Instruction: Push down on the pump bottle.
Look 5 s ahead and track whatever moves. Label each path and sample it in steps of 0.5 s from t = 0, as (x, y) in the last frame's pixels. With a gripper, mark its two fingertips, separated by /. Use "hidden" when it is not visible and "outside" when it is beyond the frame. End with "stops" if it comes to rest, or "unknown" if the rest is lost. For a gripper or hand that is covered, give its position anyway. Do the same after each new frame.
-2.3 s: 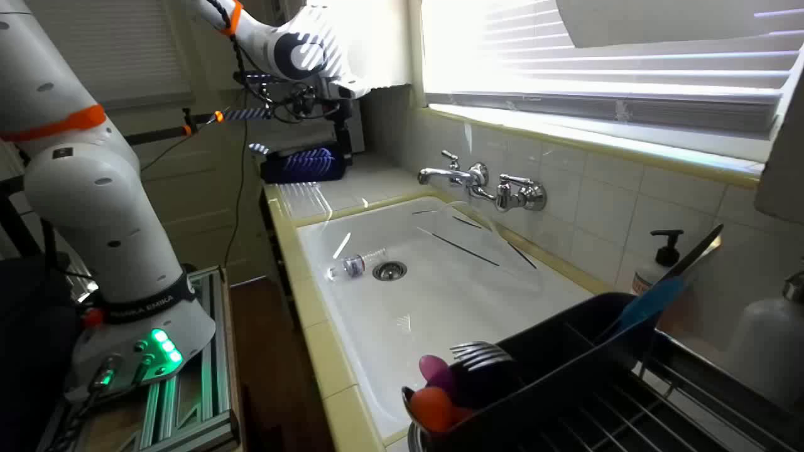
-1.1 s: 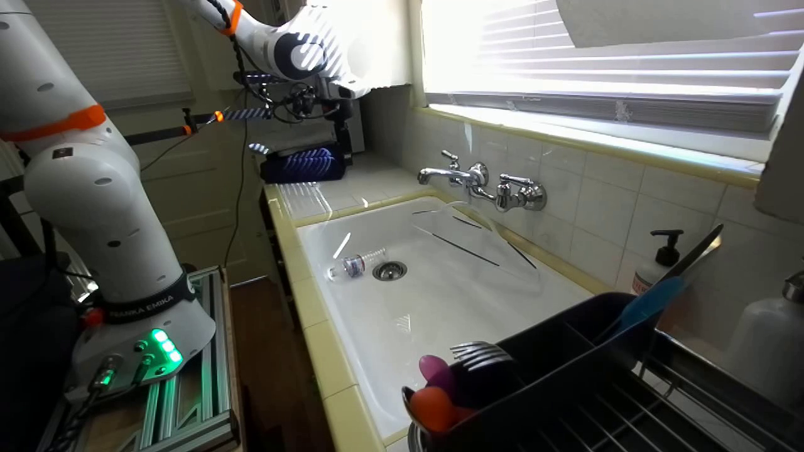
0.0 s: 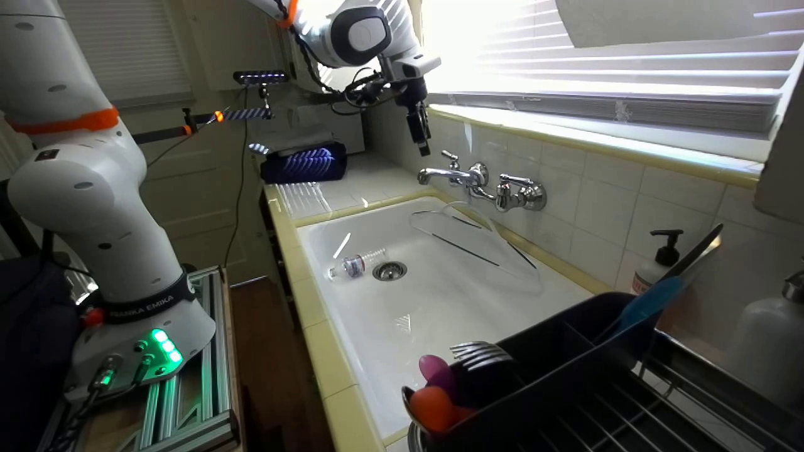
gripper: (427, 154)/(427, 139) (453, 156)/(450, 147) (458, 151)/(453, 143) (506, 149)/(502, 138) (554, 162)/(550, 151) (556, 160)/(550, 149) (566, 136)/(550, 127) (583, 159)/(564, 146) (612, 173)/(594, 162) (628, 192)/(625, 190) (646, 197)/(646, 197)

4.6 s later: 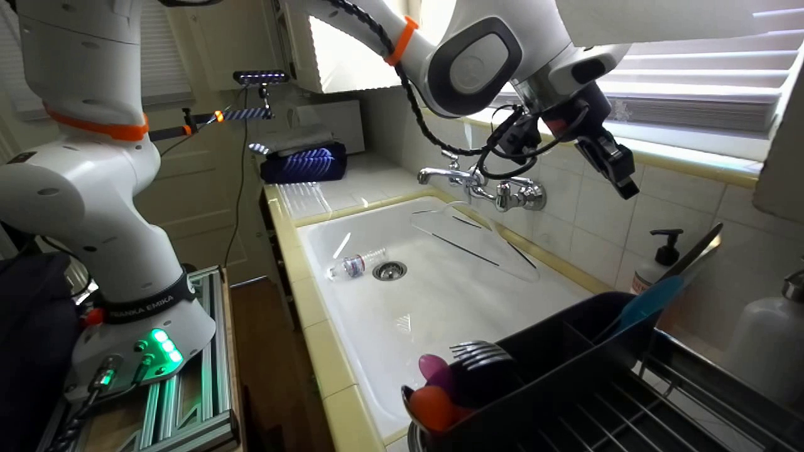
gripper: (630, 195)/(629, 195) (650, 196)/(650, 196) (664, 207)/(663, 206) (666, 215)/(666, 215) (669, 224)/(669, 224) (672, 229)/(671, 229) (677, 230)/(676, 230) stops

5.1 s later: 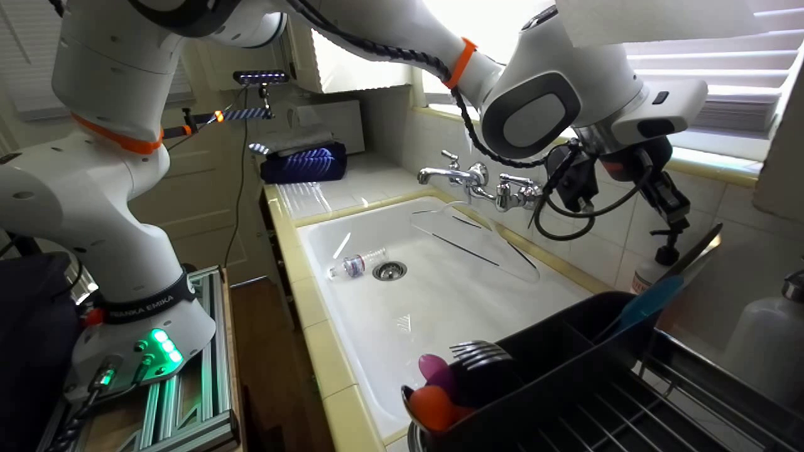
gripper: (680, 229)/(679, 228) (679, 230)/(679, 230) (678, 231)/(678, 231) (678, 232)/(677, 232) (677, 234)/(677, 234) (676, 236)/(676, 236) (675, 237)/(675, 237) (676, 236)/(675, 236) (677, 232)/(676, 231) (677, 222)/(677, 222) (690, 210)/(690, 210)

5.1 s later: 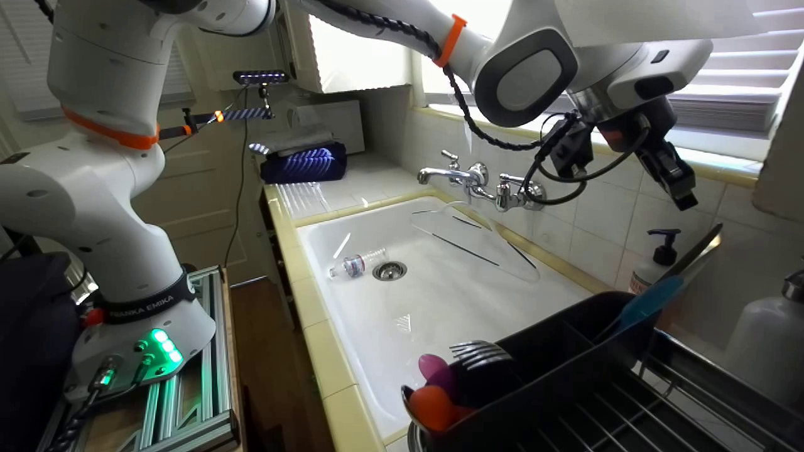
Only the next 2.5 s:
gripper: (688, 207)/(688, 207) (654, 192)/(654, 191) (593, 179)/(593, 179) (527, 177)/(527, 177) (489, 183)/(491, 175) (467, 186)/(478, 166)

